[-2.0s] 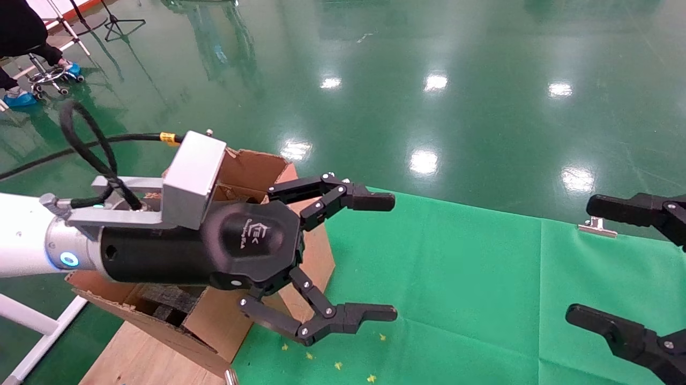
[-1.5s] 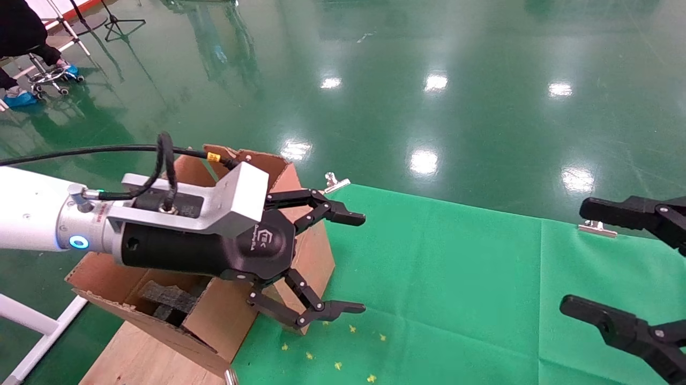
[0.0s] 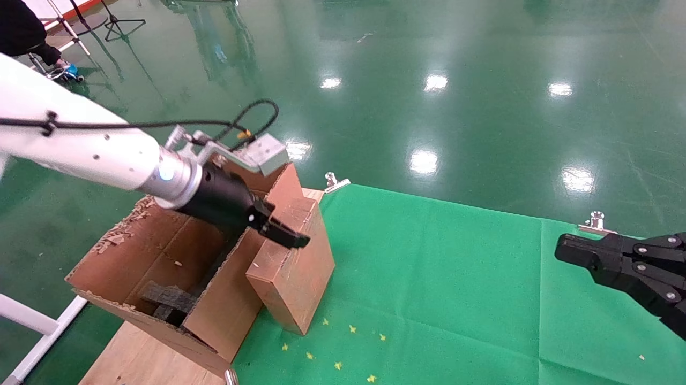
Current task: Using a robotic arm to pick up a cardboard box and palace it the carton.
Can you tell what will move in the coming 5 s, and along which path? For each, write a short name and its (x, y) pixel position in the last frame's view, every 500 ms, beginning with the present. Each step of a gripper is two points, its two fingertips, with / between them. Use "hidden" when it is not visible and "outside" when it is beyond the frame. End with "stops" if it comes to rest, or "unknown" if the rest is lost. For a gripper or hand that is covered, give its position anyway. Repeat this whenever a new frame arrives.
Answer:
small brown cardboard box: (292, 265) (292, 265) (292, 265) (293, 266) (287, 187) (262, 132) (164, 173) (150, 206) (158, 226) (163, 244) (166, 251)
robot's left gripper: (309, 239)/(286, 210) (313, 248)/(289, 220) (313, 248)/(290, 221) (312, 245)/(294, 224) (312, 216)/(302, 205) (273, 100)/(263, 90) (188, 132)/(178, 123) (165, 178)/(155, 171) (167, 208)/(158, 202) (170, 235)/(162, 230) (175, 238)/(168, 235)
robot's right gripper: (666, 280)/(667, 274) (666, 279)/(667, 274) (666, 283)/(669, 271) (669, 303)/(678, 256) (685, 332)/outside outside stops

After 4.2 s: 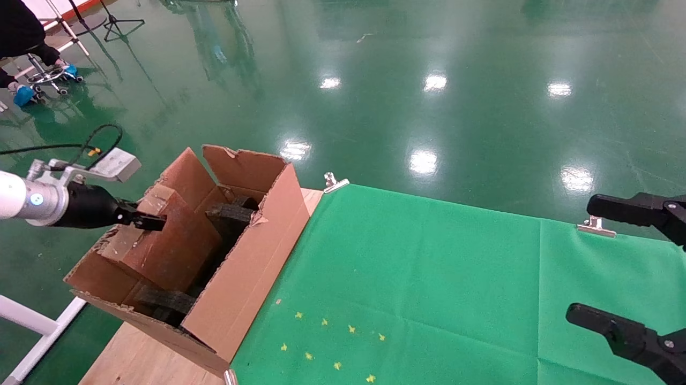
small brown cardboard box: (161, 234) (165, 251) (167, 251) (179, 243) (202, 272) (202, 272) (202, 272) (202, 272) (202, 272) hidden hidden
robot's left gripper: (166, 219)/(158, 214) (172, 240)/(166, 236) (176, 238)/(168, 234) (178, 241)/(164, 232) (206, 200)/(185, 183) (221, 193)/(201, 168) (234, 192)/(215, 165) (279, 191)/(262, 157) (325, 205)/(312, 161) (367, 248)/(360, 182) (393, 315)/(394, 216)

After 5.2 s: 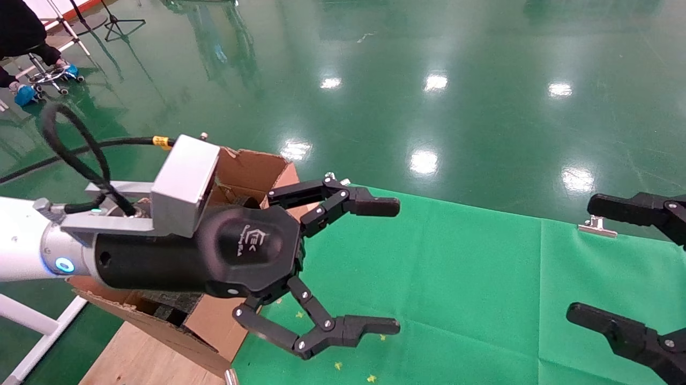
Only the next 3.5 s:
robot's left gripper: (394, 320)/(396, 219) (391, 309)/(392, 213) stops

